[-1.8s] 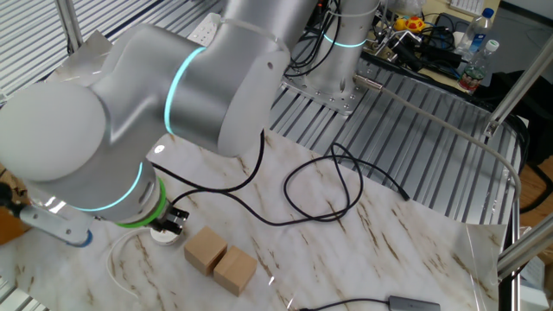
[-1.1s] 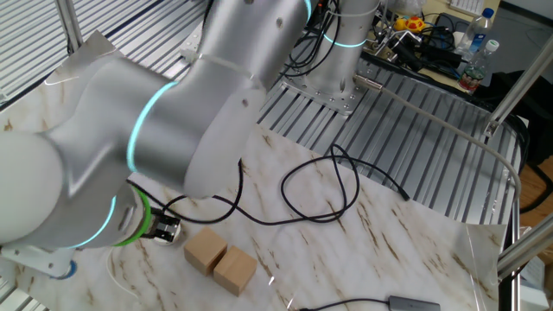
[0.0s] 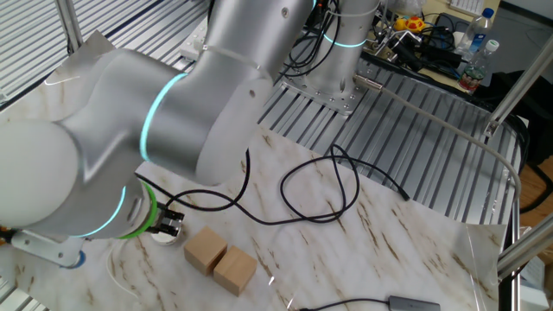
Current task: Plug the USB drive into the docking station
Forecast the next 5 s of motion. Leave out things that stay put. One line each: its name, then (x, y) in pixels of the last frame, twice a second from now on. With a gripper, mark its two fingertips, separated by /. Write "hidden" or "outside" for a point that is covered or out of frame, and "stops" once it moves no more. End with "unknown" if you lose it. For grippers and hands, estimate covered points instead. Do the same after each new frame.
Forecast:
white docking station cable: (110, 259) (110, 259) (110, 259) (110, 259) (110, 259) (110, 259) (110, 259) (109, 259) (107, 259) (92, 259) (94, 256)

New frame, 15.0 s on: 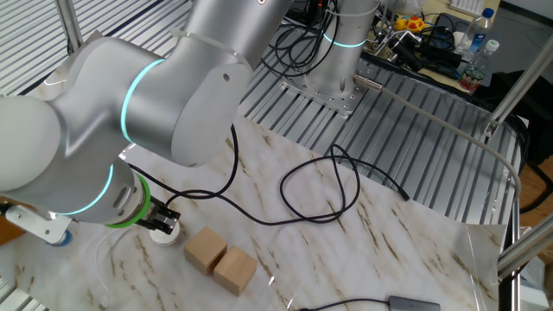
robot gripper: (167, 231)/(171, 224) (166, 233)/(170, 226) (167, 233)/(172, 226) (167, 235)/(171, 228) (167, 236)/(171, 229) (167, 237)/(171, 230) (168, 238)/(176, 228) (171, 229)/(182, 217) (176, 208)/(190, 195) (182, 186)/(197, 173) (189, 173)/(207, 159)

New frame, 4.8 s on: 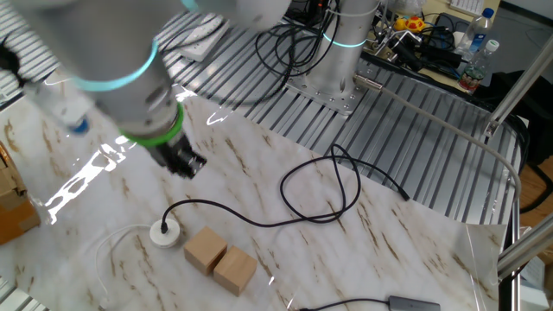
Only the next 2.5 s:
robot gripper: (184, 178)/(200, 164) (198, 164)/(218, 151) (208, 159)/(230, 146) (212, 160)/(234, 147) stops

